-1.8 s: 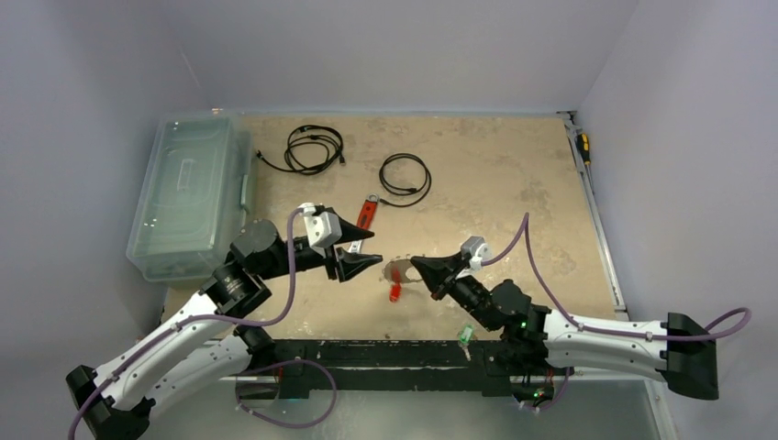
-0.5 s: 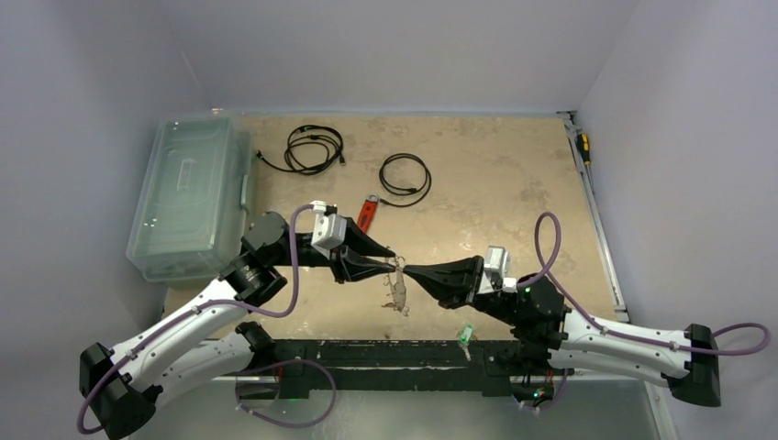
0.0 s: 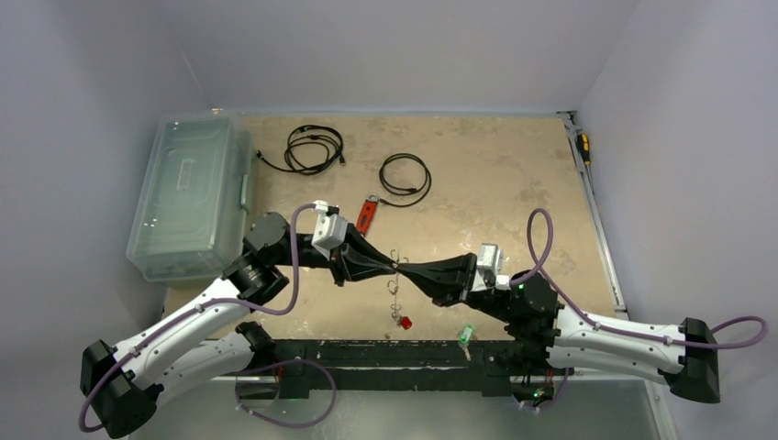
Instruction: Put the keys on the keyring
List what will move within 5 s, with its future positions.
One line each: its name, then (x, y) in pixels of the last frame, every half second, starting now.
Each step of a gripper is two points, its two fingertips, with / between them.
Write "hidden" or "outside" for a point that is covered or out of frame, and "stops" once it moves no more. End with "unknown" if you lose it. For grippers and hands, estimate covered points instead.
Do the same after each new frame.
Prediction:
key with red tag: (404, 322) (400, 316) (389, 308) (387, 323) (390, 320) stops
robot's left gripper: (397, 265)/(396, 269) (394, 264)/(394, 266) (390, 269)/(390, 270) (385, 275)/(385, 276) (386, 274)/(386, 276) (385, 275)/(385, 276) (378, 262)/(378, 283) (384, 266)/(384, 275) stops

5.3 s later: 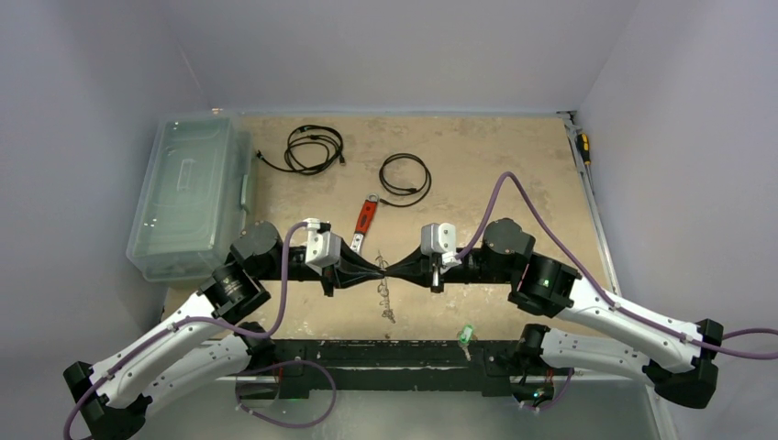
metal keyring plate with small rings: (384, 286) (383, 283) (380, 275) (375, 268) stops
key with red tag: (388, 314) (388, 311) (386, 299) (382, 290) stops
key with green tag: (466, 339) (466, 339) (466, 339) (466, 339) (466, 339) (466, 339) (466, 339) (465, 339) (461, 340) (452, 338) (443, 322)
robot's left gripper: (384, 271)/(384, 273) (381, 266)/(381, 267) (377, 253)/(377, 255) (374, 251)/(374, 252) (370, 249)/(371, 250) stops
robot's right gripper: (384, 271)/(384, 271) (388, 281)/(391, 254) (409, 231)/(429, 211) (438, 275)/(459, 274) (452, 318)/(465, 319) (451, 332)/(465, 334) (454, 327)/(470, 328) (458, 330)/(471, 331) (457, 329)/(462, 330) (454, 328)/(454, 328) (445, 307)/(445, 307)

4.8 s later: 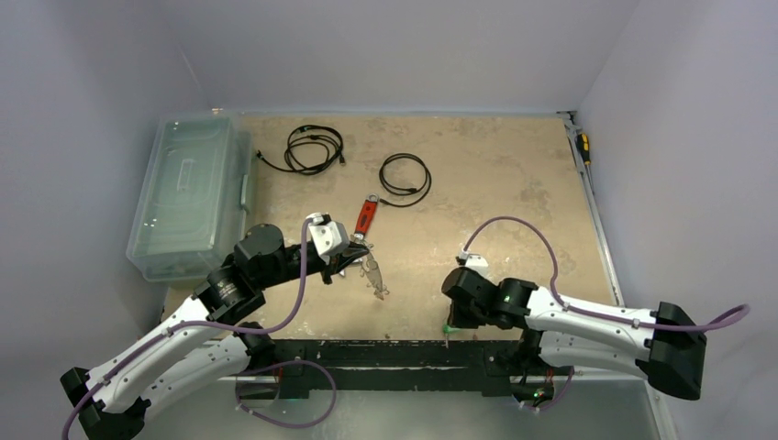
key with green tag: (449, 332) (433, 302) (428, 282) (416, 253) (400, 242) (387, 252) (382, 255) stops
robot's right gripper: (449, 320)/(449, 320) (438, 292)/(438, 292) (432, 275)/(432, 275) (421, 245)/(421, 245) (405, 233)/(405, 233) (390, 244)/(390, 244) (380, 248)/(380, 248) stops

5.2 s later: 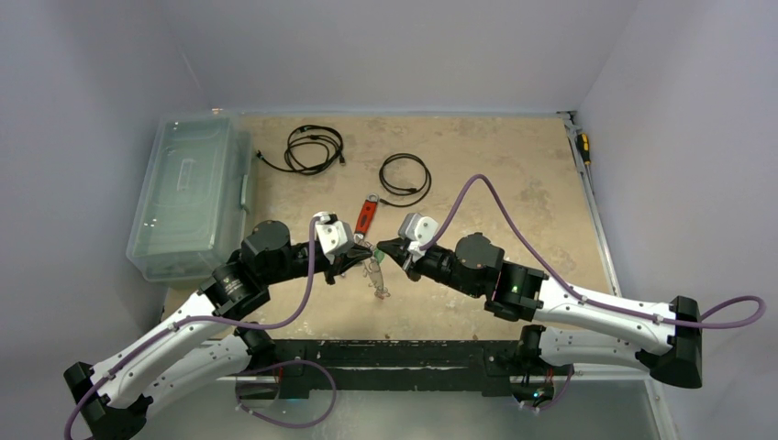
metal keyring plate with small rings: (376, 271) (376, 270) (376, 270) (375, 270) (375, 270) (377, 276) (379, 282) (382, 287) stops
key with red tag: (381, 294) (381, 293) (381, 292) (380, 292) (380, 294) (383, 301) (384, 308) (384, 314) stops
key with green tag: (378, 254) (378, 252) (380, 252) (378, 253) (378, 256) (381, 262) (384, 270) (387, 278) (387, 282) stops
robot's left gripper: (371, 251)/(372, 252) (371, 251)/(372, 252) (371, 251)/(372, 252) (371, 250)/(371, 252) (370, 250)/(371, 252) (374, 257)/(374, 259) (379, 270)/(379, 271) (379, 274)/(379, 275) (380, 274)/(380, 275) (380, 274)/(380, 275) (379, 266)/(380, 284)
robot's right gripper: (378, 243)/(378, 243) (382, 238)/(382, 238) (382, 239)/(382, 239) (382, 243)/(382, 242) (393, 247)/(403, 233) (390, 270)/(399, 248) (389, 276)/(395, 251) (383, 284)/(385, 264) (383, 276)/(385, 261) (382, 273)/(382, 273) (382, 276)/(382, 276)

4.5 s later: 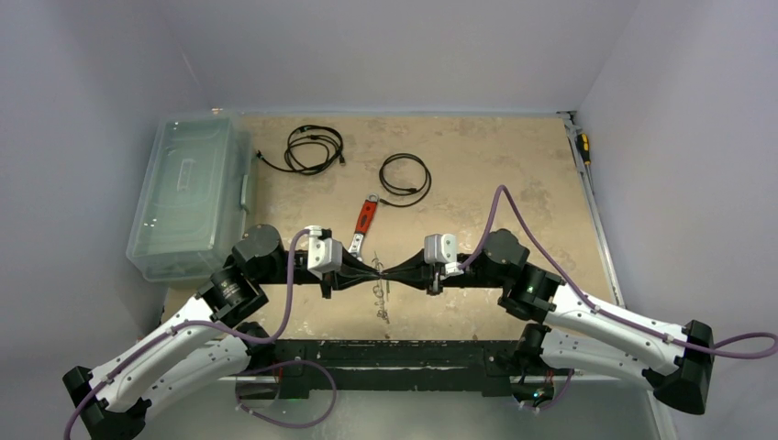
robot's right gripper: (382, 273)/(382, 273) (382, 276)/(382, 276) (383, 277)/(383, 277) (385, 280)/(385, 280) (385, 281)/(385, 281) (385, 282)/(385, 282) (384, 290)/(383, 269) (386, 282)/(387, 264) (378, 283)/(379, 270) (378, 279)/(378, 279) (387, 279)/(387, 279)

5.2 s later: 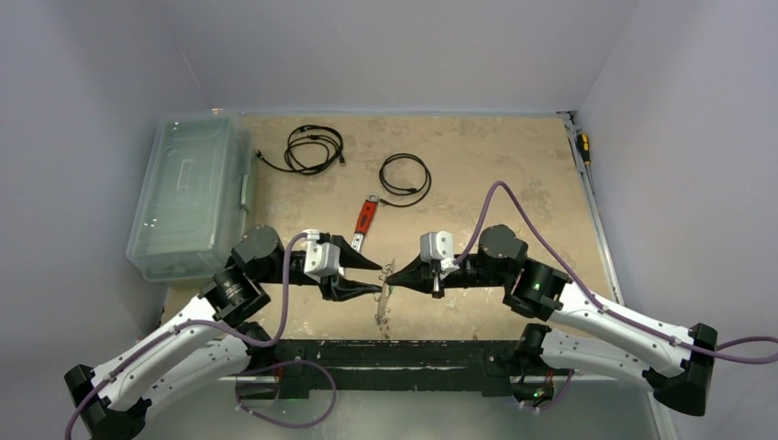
robot's right gripper: (387, 279)/(387, 279) (387, 280)/(387, 280) (385, 281)/(385, 281) (386, 282)/(386, 282) (386, 282)/(386, 282) (386, 282)/(386, 280) (393, 285)/(393, 260) (386, 281)/(386, 267) (385, 277)/(385, 272) stops

